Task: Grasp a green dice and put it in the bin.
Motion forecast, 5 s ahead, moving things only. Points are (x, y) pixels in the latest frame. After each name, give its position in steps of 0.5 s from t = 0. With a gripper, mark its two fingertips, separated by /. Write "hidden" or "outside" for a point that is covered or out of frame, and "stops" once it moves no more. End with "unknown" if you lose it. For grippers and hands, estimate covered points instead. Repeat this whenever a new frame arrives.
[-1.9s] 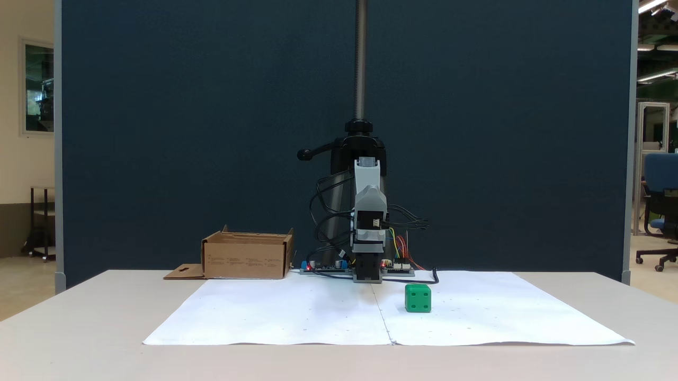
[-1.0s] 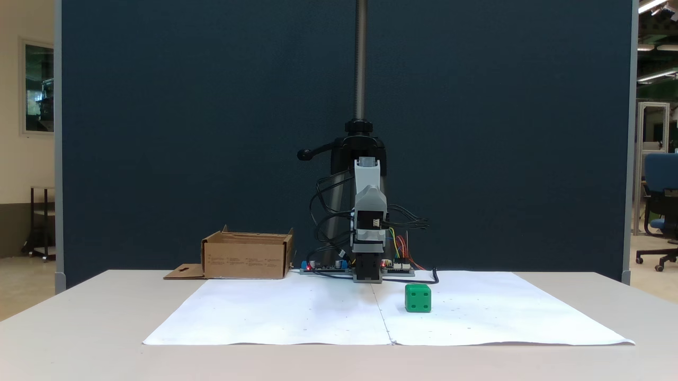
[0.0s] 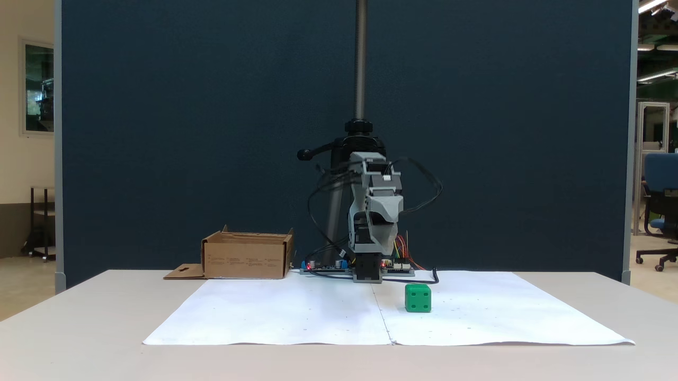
gripper: (396, 216)/(394, 241) (392, 251)/(393, 254) (406, 266)/(407, 263) (411, 281)/(412, 274) (418, 288)/(419, 281) (420, 303)/(421, 294) (424, 314)/(424, 303) (427, 321)/(426, 310) (424, 321)/(424, 311) (422, 321)/(422, 314) (416, 317)/(418, 312)

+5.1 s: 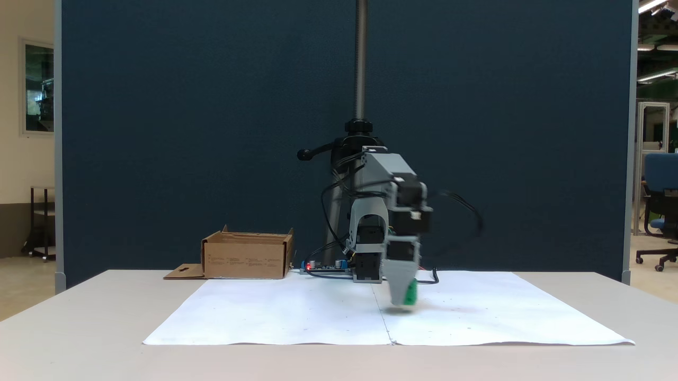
green dice: (405, 291) (295, 239) (253, 216) (239, 218) hidden hidden hidden hidden hidden hidden hidden
gripper: (405, 310)/(408, 306) (269, 240)/(285, 248) (217, 204)/(231, 215) (218, 212)/(229, 220) (222, 229)/(238, 238) (210, 201)/(230, 217) (235, 141)/(253, 171) (338, 128)/(345, 165) (355, 185)/(360, 218) (362, 230)/(366, 260) (377, 226)/(376, 259)

